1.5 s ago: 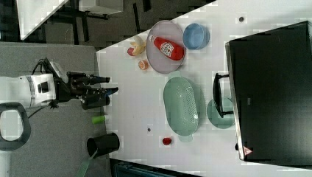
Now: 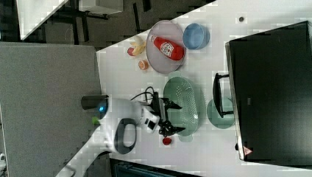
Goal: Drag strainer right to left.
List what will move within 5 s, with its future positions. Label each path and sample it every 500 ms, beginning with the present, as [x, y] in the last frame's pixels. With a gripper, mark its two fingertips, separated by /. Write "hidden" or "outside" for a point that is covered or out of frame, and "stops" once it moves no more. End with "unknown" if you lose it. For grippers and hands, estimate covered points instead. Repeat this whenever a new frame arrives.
green oval strainer: [182, 106] [182, 106] [182, 106] [181, 105] [172, 108] [160, 110] [149, 111] [141, 111] [135, 111] [129, 111] [126, 111]
black robot gripper: [182, 108]/[186, 129] [183, 101]/[186, 121] [183, 94]/[186, 113] [177, 95]/[180, 114] [167, 99]/[170, 118] [157, 102]/[158, 120] [146, 102]/[147, 119] [139, 104]/[141, 120] [135, 105]/[137, 121] [131, 107]/[133, 122] [120, 103]/[123, 119]

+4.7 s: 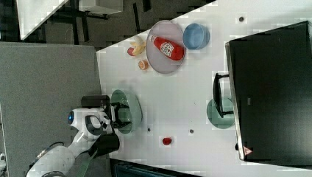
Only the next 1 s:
black robot gripper: [130, 108]/[131, 122] [112, 99]/[117, 116] [98, 86]/[105, 112]

